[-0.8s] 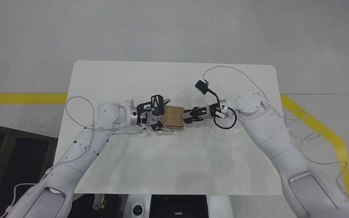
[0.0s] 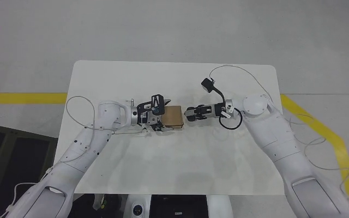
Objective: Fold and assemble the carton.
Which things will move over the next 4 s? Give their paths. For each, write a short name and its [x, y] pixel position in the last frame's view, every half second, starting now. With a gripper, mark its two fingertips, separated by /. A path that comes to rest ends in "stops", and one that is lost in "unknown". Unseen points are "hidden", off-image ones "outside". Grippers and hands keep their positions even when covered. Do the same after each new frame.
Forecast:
robot's left gripper: [169, 100]/[173, 132] [169, 100]/[172, 132] [168, 100]/[171, 132] [160, 94]/[165, 128] [140, 73]/[153, 102] [122, 54]/[141, 81] [112, 45]/[133, 72] stops
robot's right gripper: [184, 114]/[185, 115] [181, 120]/[181, 120] [183, 115]/[183, 115] [190, 108]/[192, 106] [205, 97]/[209, 80] [231, 78]/[244, 56] [240, 70]/[258, 46] stops

